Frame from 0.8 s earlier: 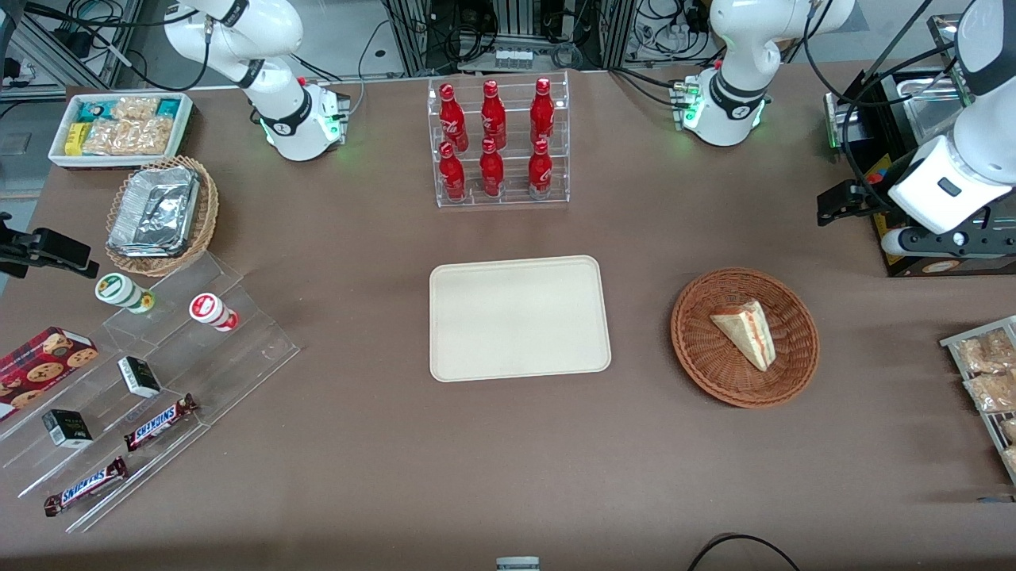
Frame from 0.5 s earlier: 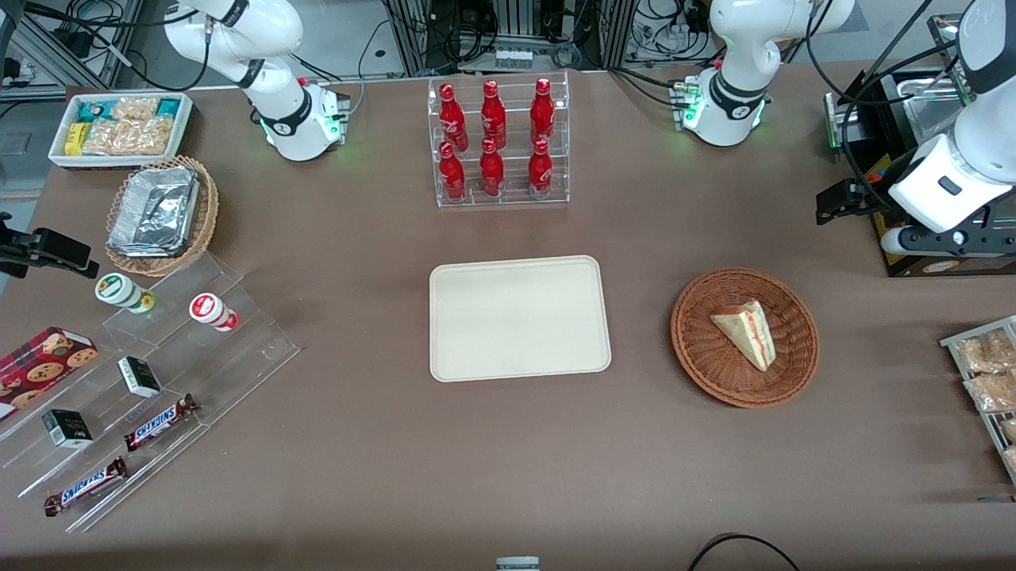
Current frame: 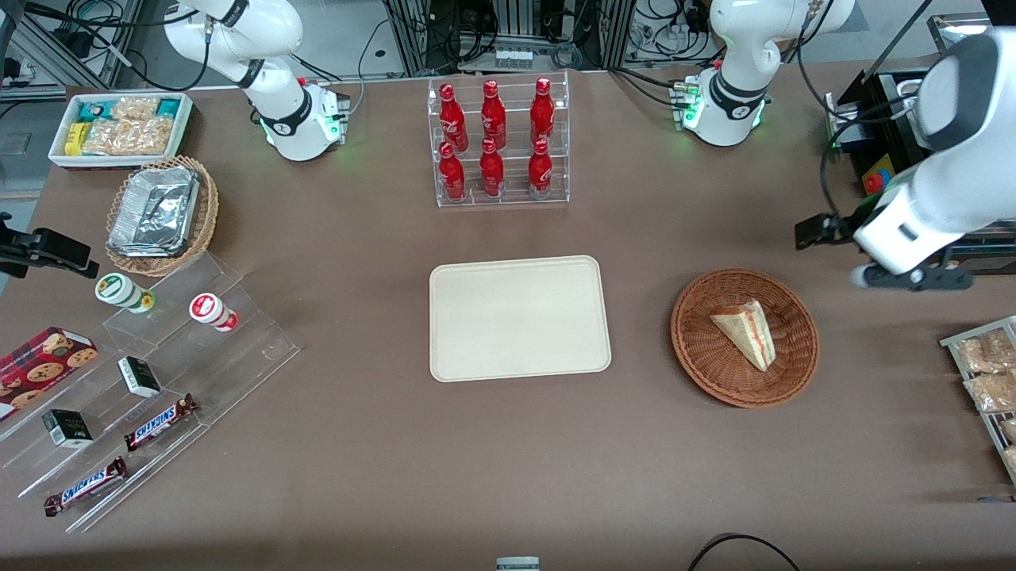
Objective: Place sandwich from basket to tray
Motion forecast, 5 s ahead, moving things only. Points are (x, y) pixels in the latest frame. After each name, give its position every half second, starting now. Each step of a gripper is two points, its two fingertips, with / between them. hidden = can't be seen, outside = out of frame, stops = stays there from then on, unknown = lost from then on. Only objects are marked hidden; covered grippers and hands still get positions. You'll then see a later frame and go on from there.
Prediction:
triangular sandwich: (746, 333) (746, 333) (746, 333) (746, 333) (746, 333) (746, 333) (728, 336) (693, 342) (650, 348) (571, 345) (524, 332)
gripper: (798, 246)/(856, 248) (763, 288)/(812, 289) (753, 306)/(798, 300) (745, 323)/(778, 297) (741, 326)/(771, 299) (731, 335)/(759, 308) (738, 319)/(752, 307) (731, 320)/(739, 316) (650, 330)/(658, 328) (563, 324)/(571, 322) (512, 310)/(519, 307)

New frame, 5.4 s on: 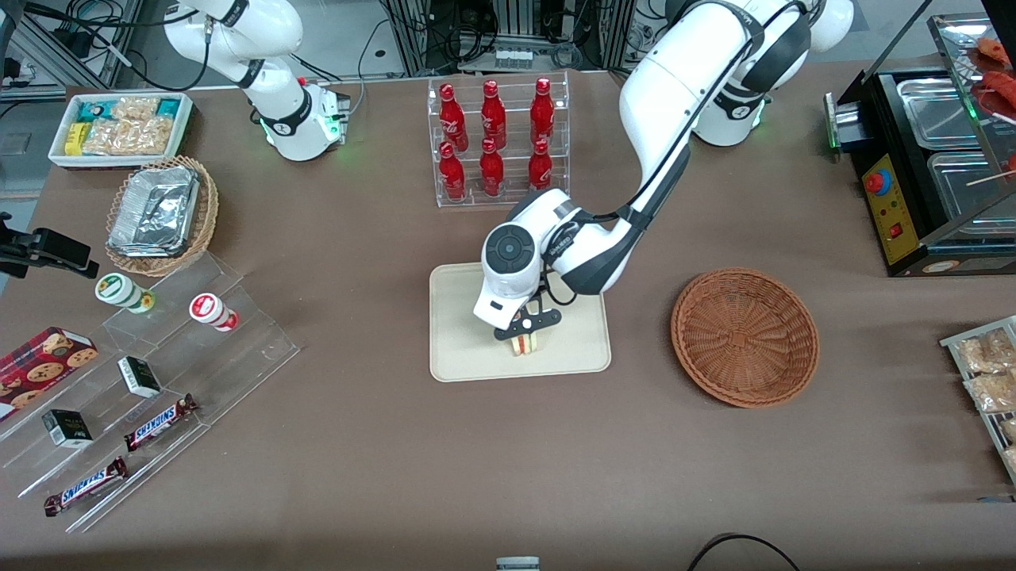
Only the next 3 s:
gripper: (512, 304)/(520, 301) (509, 305)/(520, 301) (488, 314)/(527, 301) (535, 321)/(583, 305) (632, 334)/(684, 322) (731, 317)/(786, 312) (801, 271)/(861, 272)

